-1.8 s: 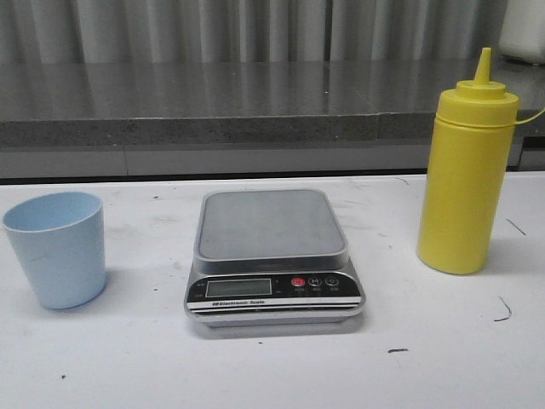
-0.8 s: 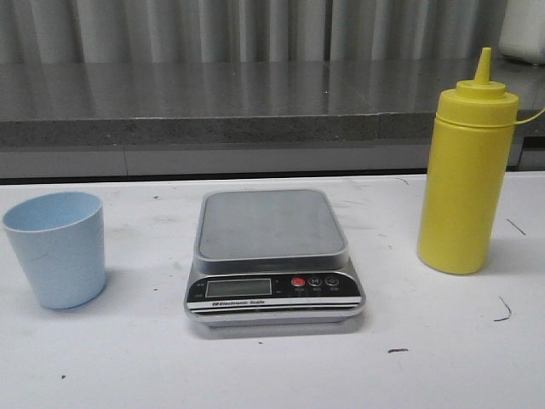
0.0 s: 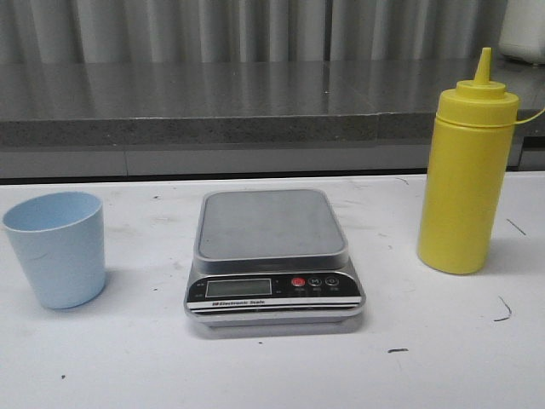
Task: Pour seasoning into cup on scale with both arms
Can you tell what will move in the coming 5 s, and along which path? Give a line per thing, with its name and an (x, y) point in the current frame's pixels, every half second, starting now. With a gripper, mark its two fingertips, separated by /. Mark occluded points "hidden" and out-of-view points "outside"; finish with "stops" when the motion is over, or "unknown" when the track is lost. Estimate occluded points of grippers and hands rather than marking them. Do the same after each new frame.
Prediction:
light blue plastic cup: (58, 250) (58, 250) (58, 250) (58, 250) (58, 250) (61, 248) (116, 184) (184, 150) (255, 176) (269, 181) (270, 181)
robot's left gripper: outside outside outside outside/(29, 123) (59, 218)/(123, 232) (95, 246)/(109, 249) (105, 191)/(107, 192) (241, 144)/(243, 145) (300, 168)/(302, 169) (282, 138)/(325, 150) (289, 82)/(290, 82)

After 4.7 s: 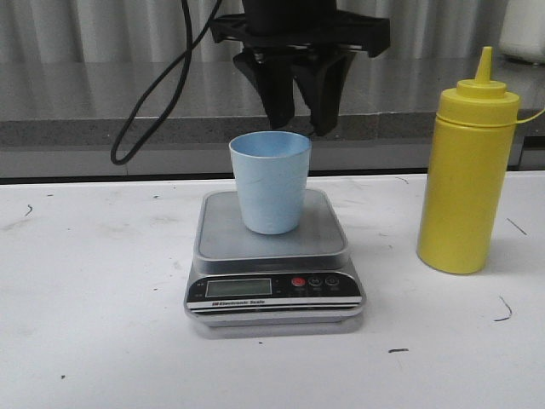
robot's left gripper: (289, 126)/(319, 133) (232, 72)/(232, 72) outside outside stops
robot's right gripper: outside outside outside outside outside outside (512, 200)/outside (457, 226)/(530, 229) (427, 226)/(495, 230) (433, 174)/(498, 182) (424, 174)/(487, 182)

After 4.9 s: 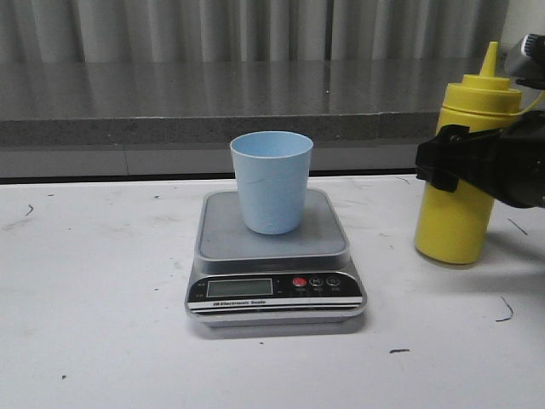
yellow squeeze bottle: (468, 165) (470, 166) (448, 146) (430, 89) (406, 84) (377, 75) (369, 56) (403, 78) (422, 112) (456, 156) (454, 170)
robot's right gripper: (425, 164)/(489, 172) (420, 185)/(470, 190) (407, 170)/(456, 159) (397, 128)/(426, 87) (387, 113)/(388, 62) (352, 101)/(343, 49) (350, 96)/(353, 44) (370, 111)/(415, 89) (380, 150)/(432, 150) (411, 171)/(465, 170) (405, 187)/(459, 184)

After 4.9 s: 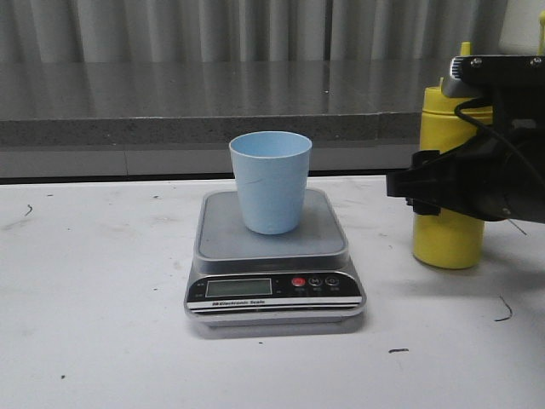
robot's right gripper: (406, 187)/(460, 184) (403, 186)/(460, 183) (420, 198)/(490, 189) (465, 301)/(539, 290) (543, 271)/outside outside outside outside outside stops

